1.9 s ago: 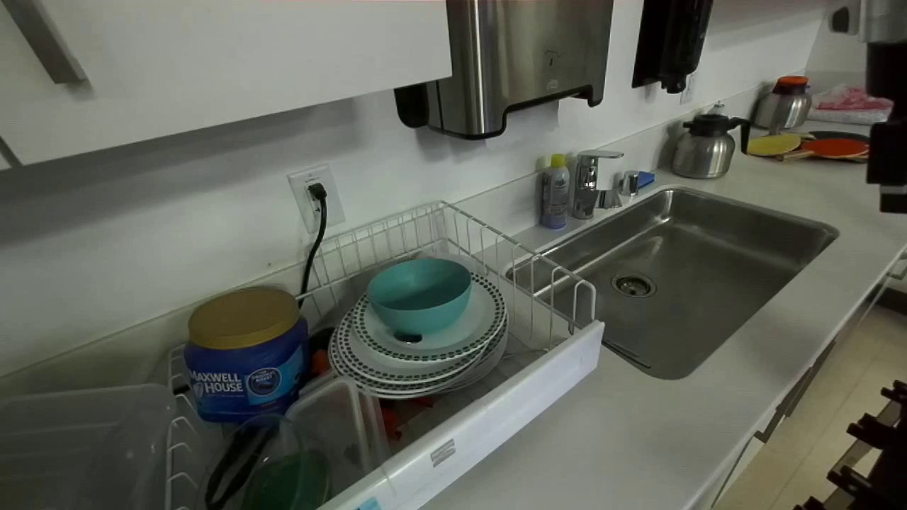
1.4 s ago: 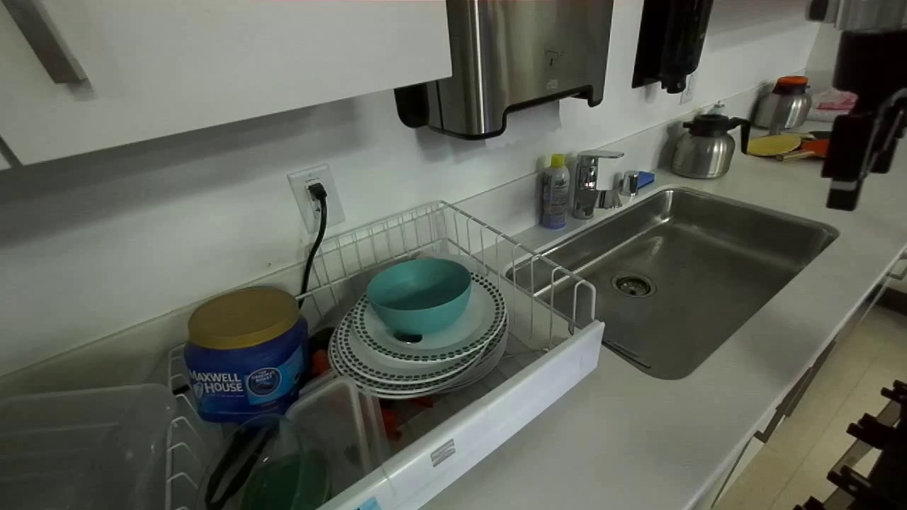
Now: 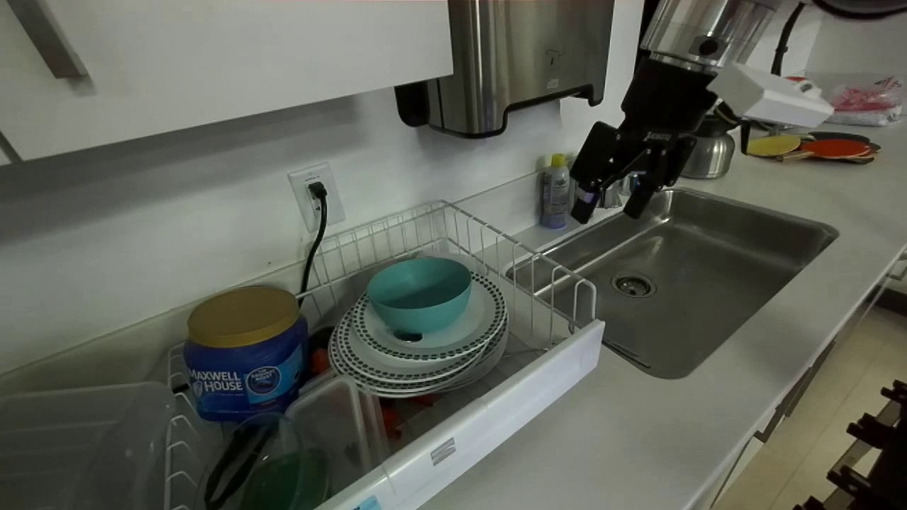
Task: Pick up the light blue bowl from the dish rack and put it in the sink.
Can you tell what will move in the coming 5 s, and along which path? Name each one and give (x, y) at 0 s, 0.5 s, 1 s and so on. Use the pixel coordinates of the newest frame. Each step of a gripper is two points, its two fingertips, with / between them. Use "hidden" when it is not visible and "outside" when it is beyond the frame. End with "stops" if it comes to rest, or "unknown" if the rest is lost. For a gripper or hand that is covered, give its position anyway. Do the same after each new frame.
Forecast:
light blue bowl: (419, 295) (419, 295) (419, 295) (419, 295) (419, 295) (414, 299) (410, 300) (413, 278) (416, 255) (453, 243) (536, 218)
gripper: (628, 214)/(581, 219) (579, 243)/(524, 241) (524, 257)/(469, 251) (497, 266)/(444, 263) (487, 280)/(434, 280) (482, 296)/(446, 300) (464, 301)/(458, 301) (459, 293)/(457, 293) (457, 252)/(454, 252) (506, 239)/(504, 239) (596, 212)/(593, 212)

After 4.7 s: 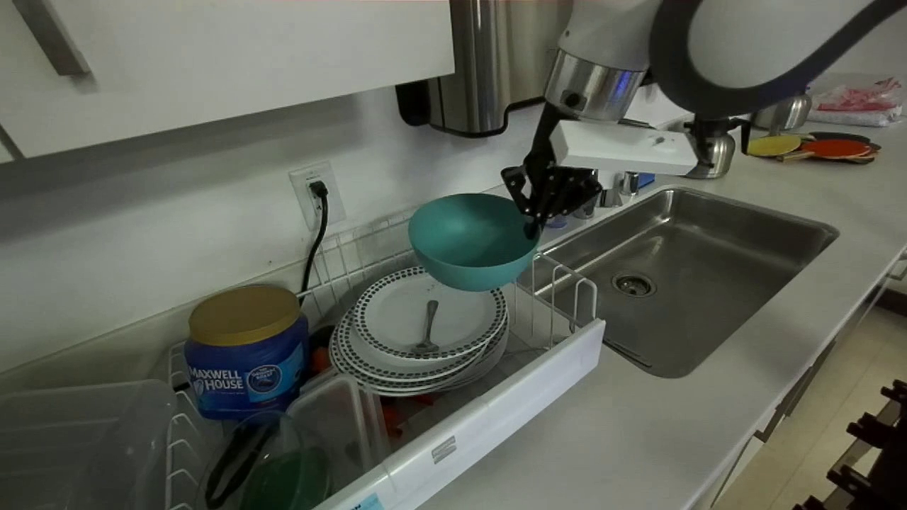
light blue bowl: (473, 241) (568, 206) (590, 198) (644, 157) (688, 177) (718, 191) (717, 195) (699, 208) (677, 222) (670, 234) (675, 244)
gripper: (531, 235)/(528, 235) (625, 202)/(623, 202) (643, 197)/(640, 197) (697, 158)/(694, 158) (754, 165)/(751, 165) (764, 197)/(762, 196) (768, 197)/(766, 197) (743, 212)/(741, 211) (710, 233)/(708, 233) (705, 242)/(703, 241) (708, 254)/(707, 254)

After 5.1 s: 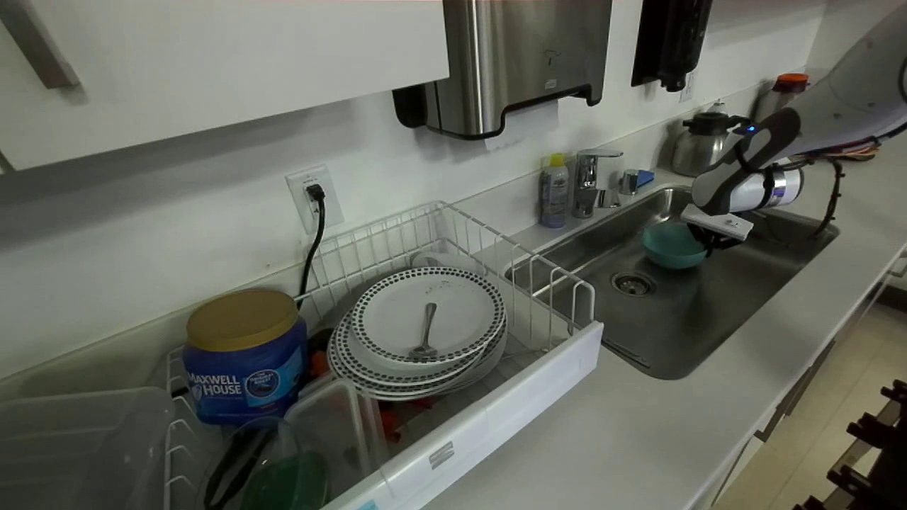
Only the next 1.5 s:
gripper: (709, 254)/(708, 254) (725, 253)/(708, 247) (748, 242)/(707, 231) (763, 232)/(716, 221)

